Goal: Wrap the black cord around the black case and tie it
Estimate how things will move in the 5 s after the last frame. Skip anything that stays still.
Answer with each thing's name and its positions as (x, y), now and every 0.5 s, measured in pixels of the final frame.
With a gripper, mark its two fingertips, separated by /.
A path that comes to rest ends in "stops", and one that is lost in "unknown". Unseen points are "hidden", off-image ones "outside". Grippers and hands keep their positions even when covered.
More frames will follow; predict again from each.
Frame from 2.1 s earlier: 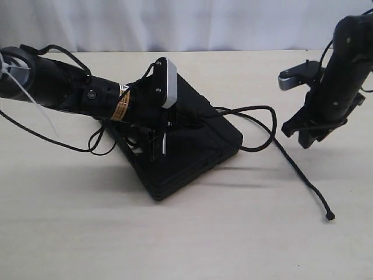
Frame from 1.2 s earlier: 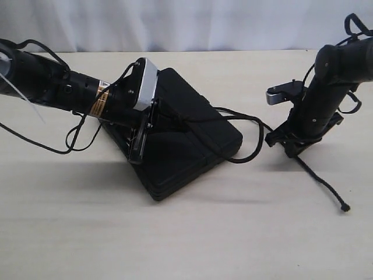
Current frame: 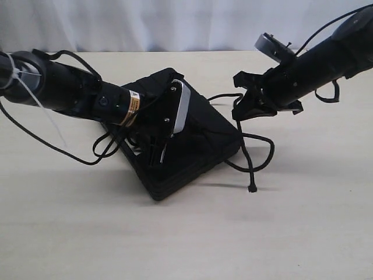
black plastic case: (170, 133) (170, 133) (170, 133) (170, 133) (170, 133) (170, 133) (170, 133) (170, 133) (170, 133) (170, 133) (138, 130)
black cord: (223, 136) (218, 134) (218, 137) (217, 140) (216, 138) (214, 129) (204, 98) (206, 83) (210, 79) (210, 79) (210, 94)
robot's left gripper: (202, 131)/(202, 132) (197, 123)/(197, 124) (196, 121)/(196, 123) (196, 121)/(196, 122) (193, 117)/(193, 119) (192, 109)/(192, 110) (173, 104)/(173, 105) (160, 90)/(168, 98) (99, 91)/(122, 97) (117, 152)/(139, 148) (85, 144)/(93, 142)
robot's right gripper: (233, 117)/(235, 118) (228, 126)/(235, 128) (249, 118)/(269, 119) (251, 177)/(273, 175) (237, 183)/(258, 183) (235, 176)/(237, 176) (226, 79)/(229, 79) (247, 27)/(249, 28) (260, 19)/(263, 19) (259, 22)/(262, 22) (301, 24)/(304, 24)

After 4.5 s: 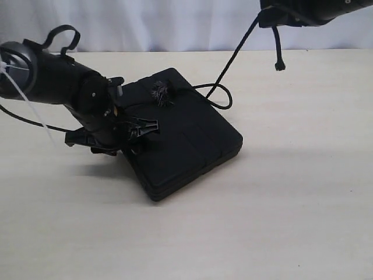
black plastic case: (170, 133) (138, 130) (107, 128) (107, 128) (116, 128) (124, 129) stops
black cord: (210, 79) (210, 94) (210, 110) (210, 114) (210, 115) (210, 116) (214, 123) stops
robot's left gripper: (117, 152)/(139, 148) (85, 144)/(93, 142) (48, 126)/(57, 125) (51, 122)/(60, 121) (65, 118)/(73, 118) (79, 113)/(99, 113) (64, 79)/(88, 79) (22, 117)/(22, 117) outside outside outside
robot's right gripper: (259, 22)/(262, 22) (301, 24)/(304, 24) outside (371, 113)/outside outside outside (368, 98)/outside (364, 99)/(366, 98) outside outside outside

